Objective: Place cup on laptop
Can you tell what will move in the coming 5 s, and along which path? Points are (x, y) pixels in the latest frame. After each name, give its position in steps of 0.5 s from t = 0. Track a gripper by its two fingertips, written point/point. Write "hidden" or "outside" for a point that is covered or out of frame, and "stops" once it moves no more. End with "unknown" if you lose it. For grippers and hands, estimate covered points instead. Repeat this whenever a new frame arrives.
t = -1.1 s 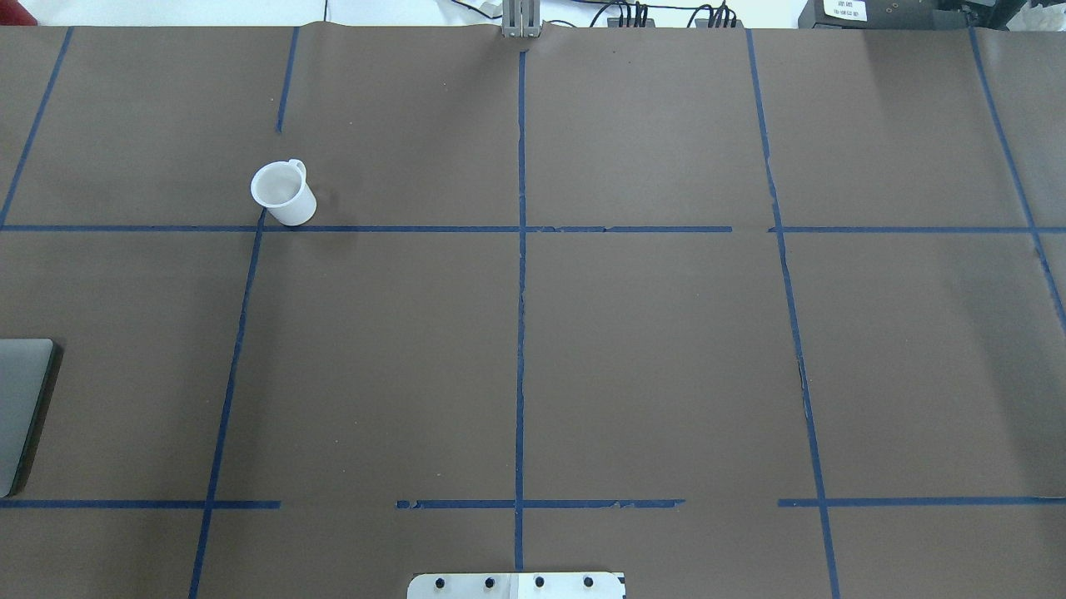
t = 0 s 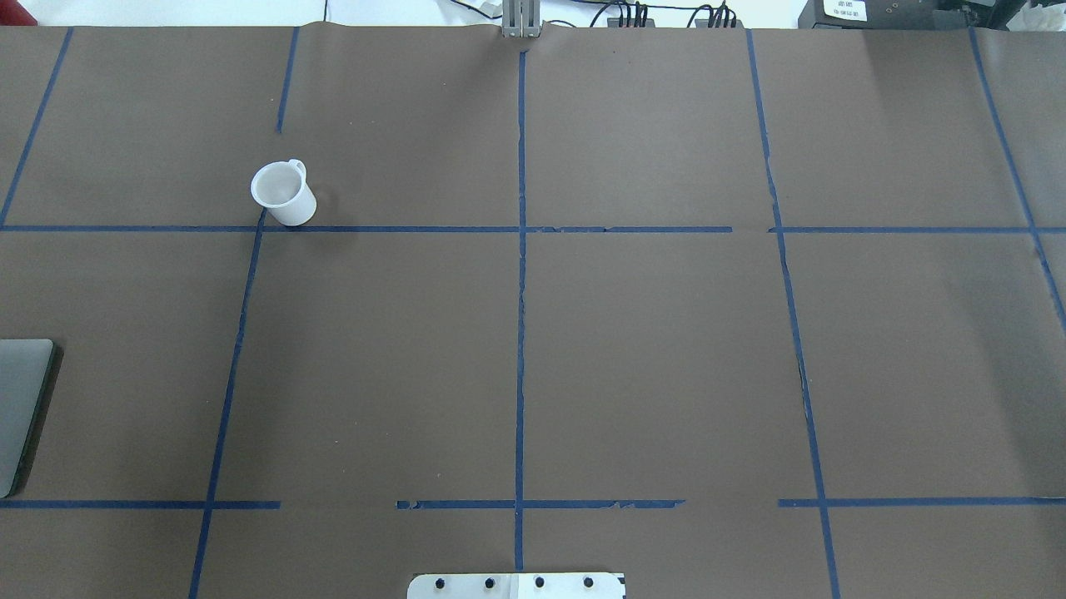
white cup with handle: (285, 191) (285, 191) (285, 191) (285, 191) (285, 191) (285, 191) (282, 186) (253, 166) (117, 131) hidden hidden
robot's left gripper: outside outside (87, 104)/(154, 109) (211, 108)/(269, 108) (259, 131)/(314, 136) (272, 157)/(323, 164) (289, 173)/(299, 174) (274, 143)/(284, 144) (141, 105)/(152, 106) outside outside

